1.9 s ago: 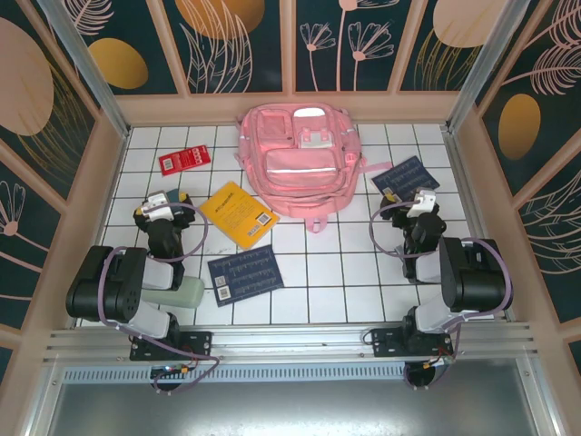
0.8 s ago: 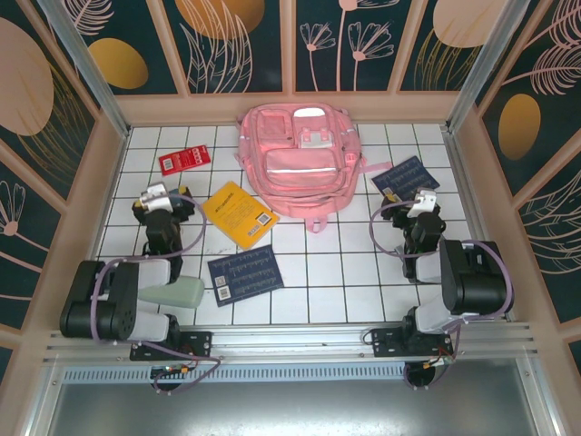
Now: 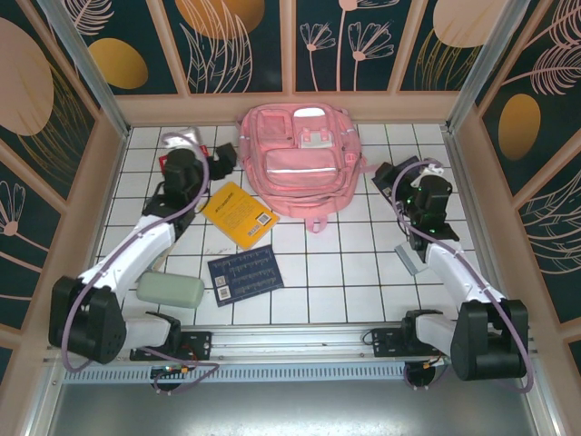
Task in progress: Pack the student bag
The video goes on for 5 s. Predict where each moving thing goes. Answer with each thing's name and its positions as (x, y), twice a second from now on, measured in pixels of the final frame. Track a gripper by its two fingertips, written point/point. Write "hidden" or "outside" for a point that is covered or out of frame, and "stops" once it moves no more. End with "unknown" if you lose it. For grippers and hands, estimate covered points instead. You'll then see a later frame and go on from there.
pink backpack: (300, 161) (300, 161) (300, 161) (298, 159) (298, 159) (301, 155) (293, 169) (283, 187) (272, 204) (275, 204) (280, 197)
robot's left gripper: (199, 153)/(227, 146) (283, 162)/(303, 168) (317, 166)/(333, 176) (324, 173)/(328, 176) (325, 162)/(326, 163) (319, 131)/(319, 131) (302, 172)/(303, 173) (289, 192)/(290, 192) (290, 192)/(291, 193) (292, 194)/(293, 195) (286, 184)/(287, 185)
robot's right gripper: (385, 165)/(408, 179) (375, 171)/(397, 184) (392, 173)/(412, 192) (390, 176)/(410, 195) (386, 179)/(405, 198) (377, 181)/(397, 199) (370, 177)/(390, 190) (355, 190)/(368, 195) (338, 185)/(351, 190) (332, 176)/(336, 180) (347, 173)/(347, 173)

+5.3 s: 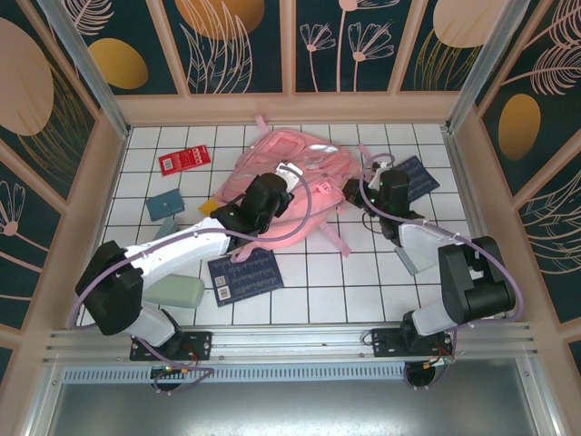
robot's left gripper: (275, 177)/(276, 178) (266, 180)/(281, 189) (293, 200)/(307, 210) (297, 216)/(312, 231) (303, 219)/(303, 219) (306, 217)/(307, 217) (307, 216)/(308, 217) (307, 216)/(308, 217) (308, 215)/(309, 215) (310, 212)/(310, 212) (306, 208)/(317, 216)
robot's right gripper: (344, 184)/(344, 184) (341, 196)/(341, 196) (339, 197)/(340, 197) (337, 197)/(339, 198) (335, 199)/(345, 202) (329, 220)/(338, 220) (323, 220)/(332, 220) (324, 217)/(334, 217) (324, 215)/(329, 215) (328, 214)/(328, 214) (328, 218)/(328, 218)

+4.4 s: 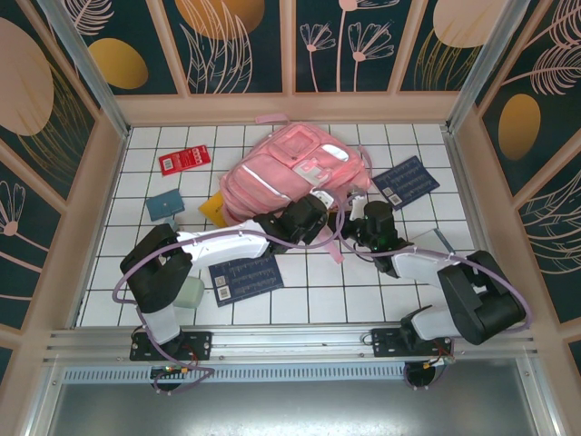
robot's left gripper: (309, 212)/(309, 213) (310, 211)/(317, 217) (264, 190)/(281, 194) (247, 223)/(252, 223) (256, 221)/(262, 220) (274, 220)/(284, 221) (303, 234)/(311, 236) (311, 244)/(319, 245) (306, 245)/(315, 245) (301, 245)/(310, 246) (308, 246)/(310, 247)
robot's right gripper: (328, 214)/(328, 214) (327, 219)/(327, 219) (330, 221)/(330, 221) (325, 227)/(325, 227) (301, 236)/(301, 236) (309, 222)/(322, 219) (331, 211)/(344, 212) (336, 212)/(349, 212) stops

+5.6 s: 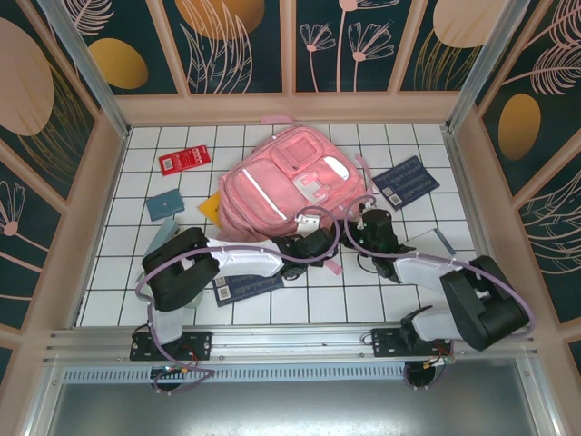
pink backpack: (290, 188) (291, 188) (297, 182) (303, 176) (307, 172) stops
robot's left gripper: (310, 245)/(311, 245) (312, 245)/(313, 245) (304, 234)/(304, 235) (276, 232)/(276, 232) (296, 228)/(297, 228) (304, 223)/(304, 223) (300, 221)/(301, 221) (302, 221)/(303, 221) (296, 218)/(304, 219) (301, 216)/(312, 218) (305, 214)/(315, 216)
robot's right gripper: (334, 225)/(346, 229) (336, 221)/(340, 223) (343, 202)/(343, 202) (363, 180)/(363, 180) (360, 166)/(372, 175) (345, 203)/(358, 210) (335, 208)/(342, 212) (329, 206)/(329, 207) (328, 190)/(329, 190) stops

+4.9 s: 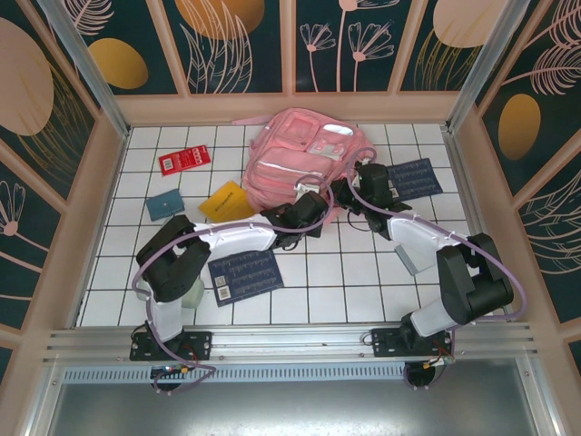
pink backpack: (308, 169) (311, 169) (314, 169) (317, 169) (319, 166) (321, 164) (322, 164) (322, 164) (321, 164) (319, 163) (316, 163)
robot's left gripper: (305, 215)/(315, 216) (306, 215)/(308, 215) (301, 214)/(302, 215) (281, 210)/(282, 210) (274, 207)/(275, 207) (293, 215)/(293, 216) (301, 217)/(308, 219) (307, 215)/(310, 216) (307, 217)/(308, 217) (308, 216)/(309, 217) (302, 214)/(303, 214)
robot's right gripper: (329, 188)/(329, 188) (329, 188)/(329, 188) (332, 187)/(332, 187) (359, 180)/(359, 180) (365, 166)/(365, 166) (362, 161)/(373, 170) (346, 184)/(357, 191) (346, 187)/(358, 194) (342, 192)/(354, 199) (344, 177)/(354, 185) (350, 178)/(350, 178)

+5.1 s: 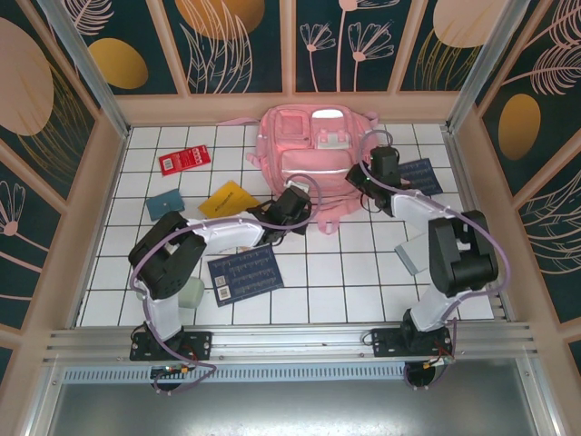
robot's left gripper: (298, 212)/(298, 212) (285, 207)/(286, 207) (296, 212)/(297, 212) (267, 208)/(270, 208) (266, 211)/(268, 212) (270, 210)/(279, 211) (280, 209)/(290, 211) (286, 206)/(297, 209) (296, 204)/(297, 205) (285, 199)/(285, 200) (267, 191)/(267, 191)
robot's right gripper: (353, 172)/(353, 172) (346, 172)/(354, 177) (317, 196)/(325, 203) (294, 200)/(301, 208) (299, 187)/(306, 197) (305, 191)/(305, 191) (311, 184)/(311, 185) (311, 184)/(311, 184) (310, 185)/(311, 185) (316, 183)/(316, 183) (318, 182)/(318, 183)

